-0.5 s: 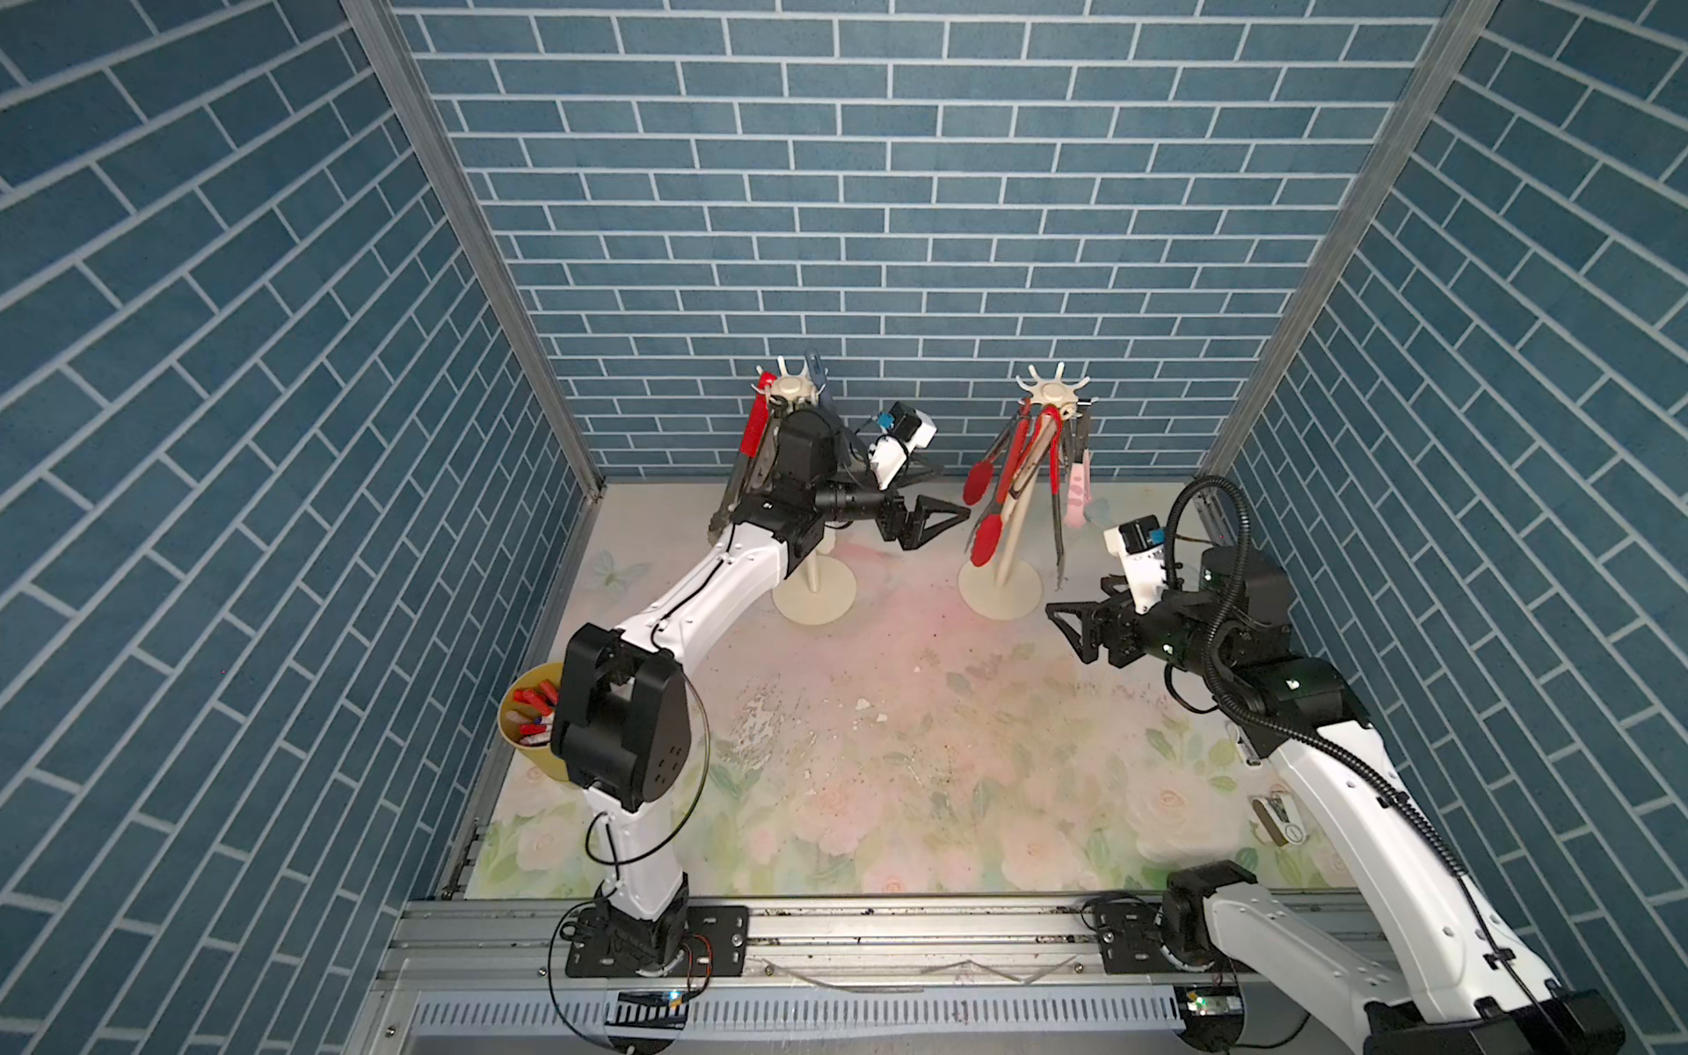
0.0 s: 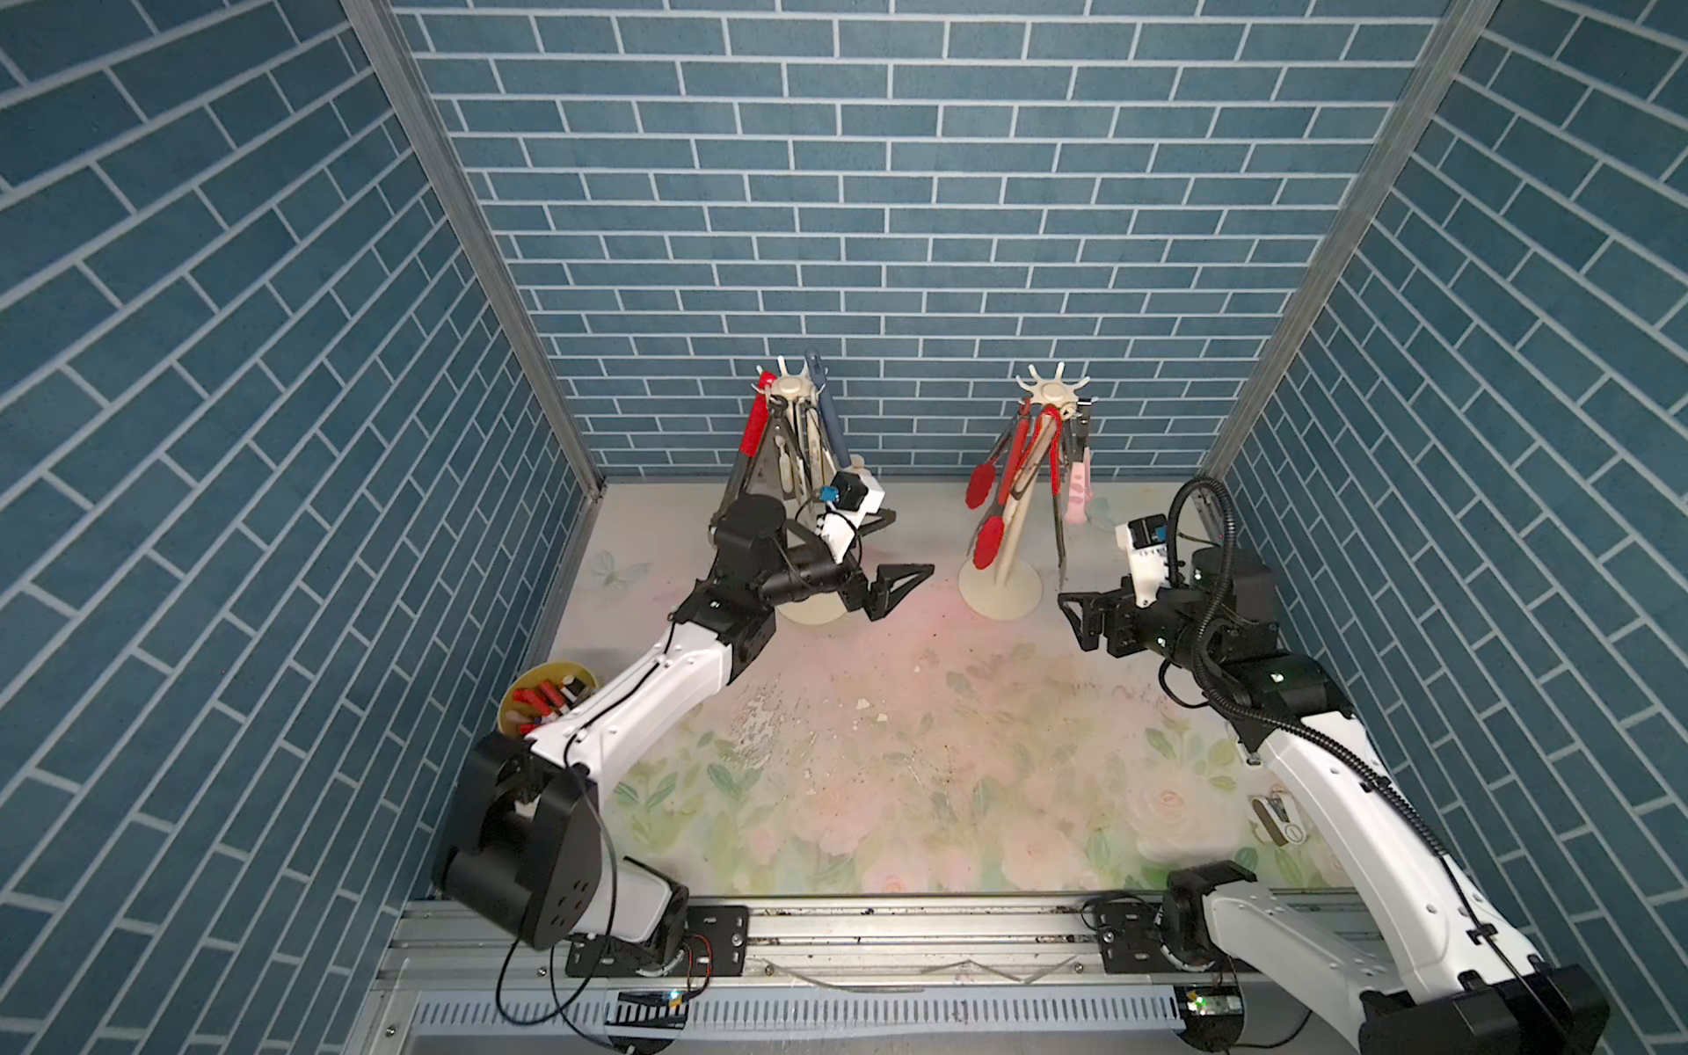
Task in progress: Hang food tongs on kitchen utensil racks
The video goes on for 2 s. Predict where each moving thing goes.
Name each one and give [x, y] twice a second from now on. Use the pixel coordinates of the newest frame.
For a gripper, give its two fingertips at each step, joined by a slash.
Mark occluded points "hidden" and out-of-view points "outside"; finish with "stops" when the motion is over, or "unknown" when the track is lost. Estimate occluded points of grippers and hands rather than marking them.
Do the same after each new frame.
robot's left gripper: [894, 515]/[930, 567] [748, 566]/[813, 588] [674, 613]/[743, 612] [635, 601]/[705, 594] [659, 650]/[724, 650]
robot's right gripper: [1062, 598]/[1122, 583] [1098, 618]/[1167, 617] [1141, 633]/[1211, 648] [1131, 623]/[1196, 635] [1129, 624]/[1195, 636]

